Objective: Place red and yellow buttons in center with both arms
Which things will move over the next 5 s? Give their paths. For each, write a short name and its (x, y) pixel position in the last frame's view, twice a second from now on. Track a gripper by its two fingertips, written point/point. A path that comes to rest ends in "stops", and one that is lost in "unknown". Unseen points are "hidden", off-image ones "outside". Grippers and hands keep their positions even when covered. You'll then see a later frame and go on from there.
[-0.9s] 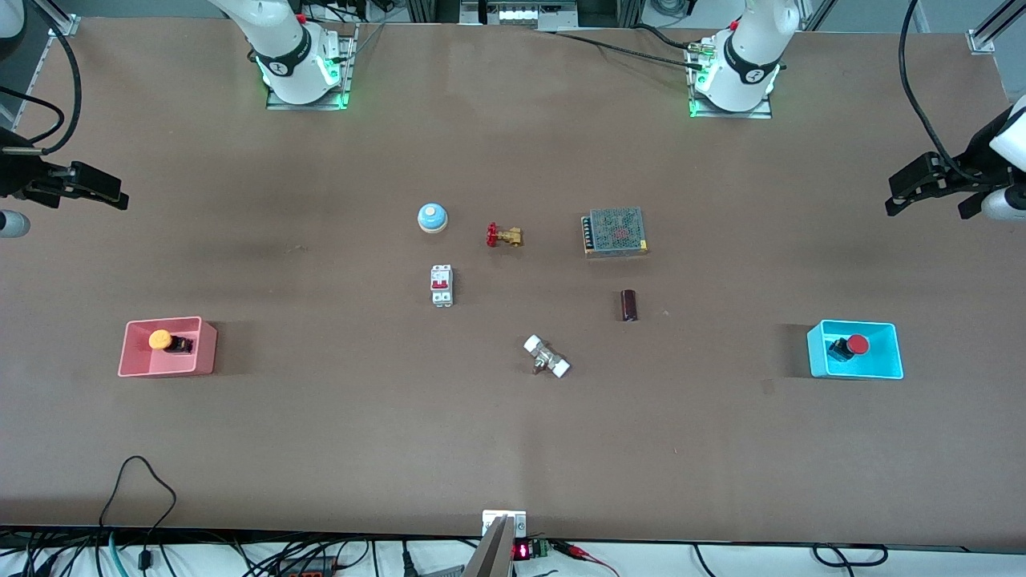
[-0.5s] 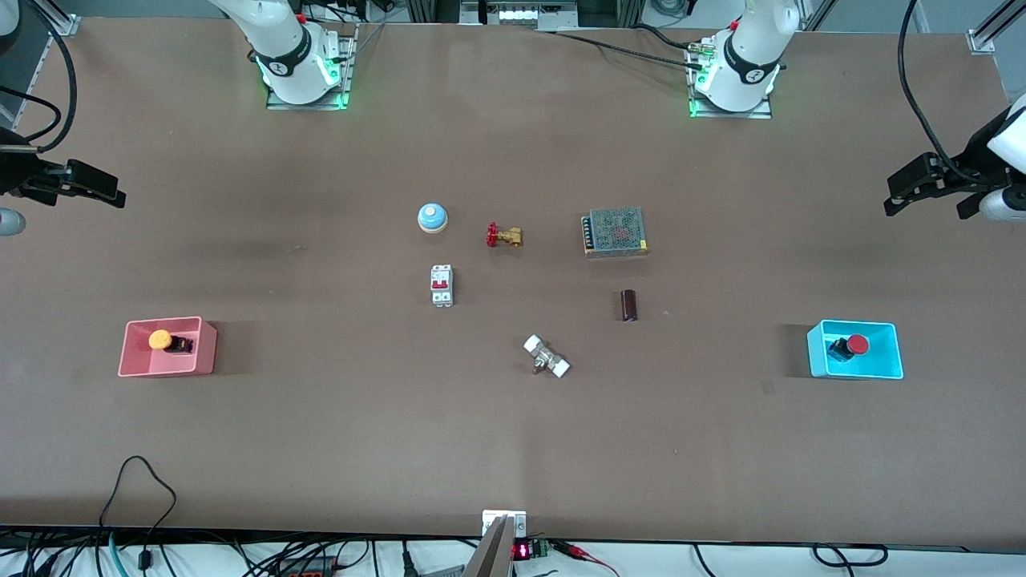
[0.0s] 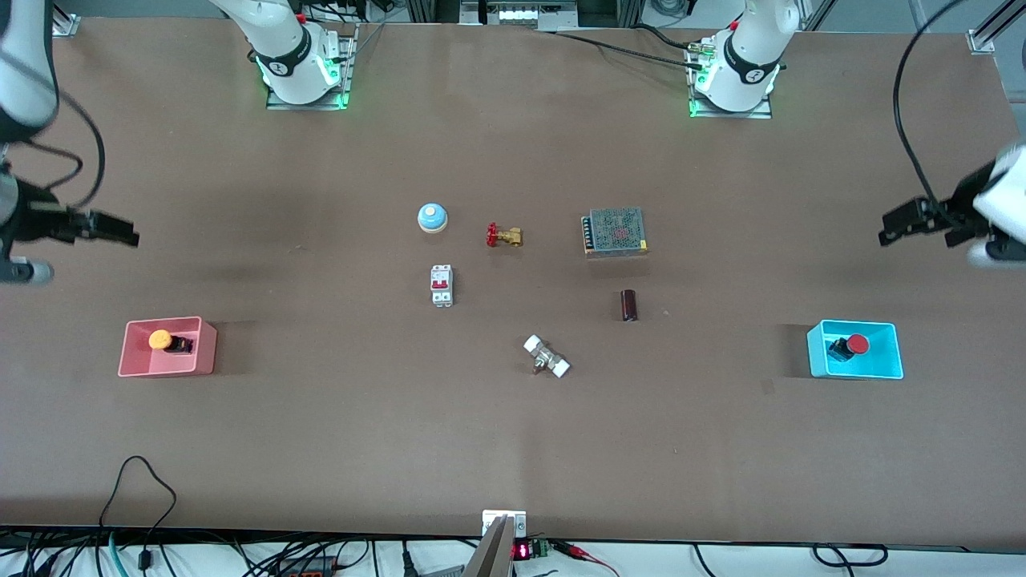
yellow push button: (168, 341) (168, 341) (168, 341) (168, 341) (169, 341) (170, 341) (165, 342) (155, 344) (145, 346) (217, 334) (295, 328)
red push button: (850, 346) (850, 346) (850, 346) (850, 346) (850, 346) (851, 346) (840, 343) (819, 337) (797, 330) (770, 328) (735, 326)
robot's left gripper: (882, 243)/(943, 244) (876, 301)/(928, 303) (853, 330)/(901, 332) (834, 338)/(877, 340) (847, 346)/(875, 347) (851, 348)/(872, 349) (859, 353)/(880, 353) (877, 338)/(900, 338) (800, 326)/(821, 326) (764, 324)/(784, 324) (732, 329)/(752, 328)
robot's right gripper: (75, 240)/(133, 243) (92, 305)/(144, 309) (113, 335)/(162, 336) (127, 340)/(175, 340) (137, 343)/(184, 340) (148, 345)/(192, 343) (150, 346)/(191, 344) (158, 346)/(178, 344) (132, 352)/(153, 350) (156, 337)/(179, 334) (290, 330)/(311, 328)

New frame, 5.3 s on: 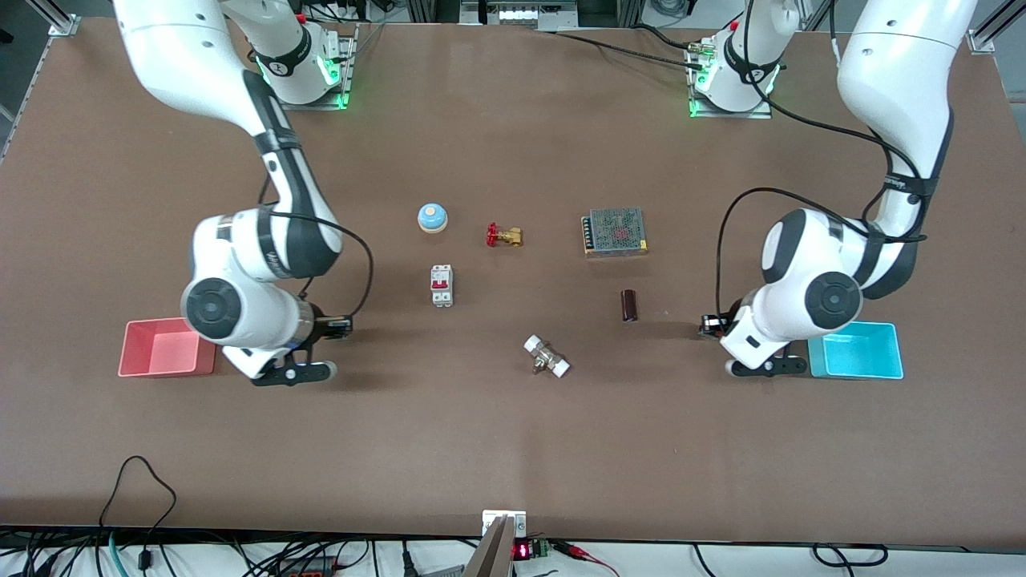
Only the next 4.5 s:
yellow push button: (340, 327) (370, 329) stops
robot's left gripper: (710, 327)/(729, 326) (700, 328)/(719, 327) (706, 331)/(725, 330) (702, 340)/(743, 336) (749, 330)/(799, 324) (809, 296)/(865, 294) (858, 254)/(921, 253) (883, 219)/(951, 219) (891, 215)/(959, 215) (905, 213)/(975, 213)
robot's right gripper: (322, 332)/(342, 330) (349, 333)/(368, 333) (360, 333)/(380, 333) (323, 335)/(371, 336) (188, 308)/(242, 317) (111, 267)/(171, 271) (69, 247)/(130, 248) (50, 228)/(113, 230) (53, 209)/(116, 210) (52, 202)/(115, 203)

